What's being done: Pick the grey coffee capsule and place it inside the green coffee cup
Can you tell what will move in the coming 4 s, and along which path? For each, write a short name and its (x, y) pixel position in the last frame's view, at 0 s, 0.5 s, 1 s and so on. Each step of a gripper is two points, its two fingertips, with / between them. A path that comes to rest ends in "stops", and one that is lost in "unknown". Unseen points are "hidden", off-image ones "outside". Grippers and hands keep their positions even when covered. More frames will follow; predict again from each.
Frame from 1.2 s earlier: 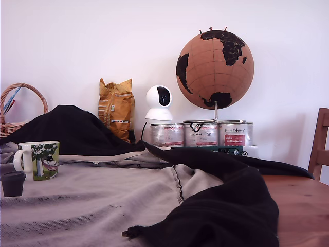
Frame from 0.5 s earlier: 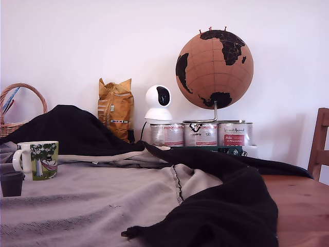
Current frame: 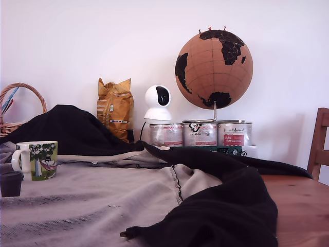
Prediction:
grey coffee capsule: (12, 184) (12, 184) (12, 184) (12, 184) (14, 178) (21, 145) (28, 112) (35, 118) hidden
gripper: outside outside outside/(3, 179) outside/(33, 195) (17, 190)/(35, 187) (65, 118)/(76, 115) (44, 107)/(55, 106) (40, 124)/(55, 123) (40, 116)/(57, 114)

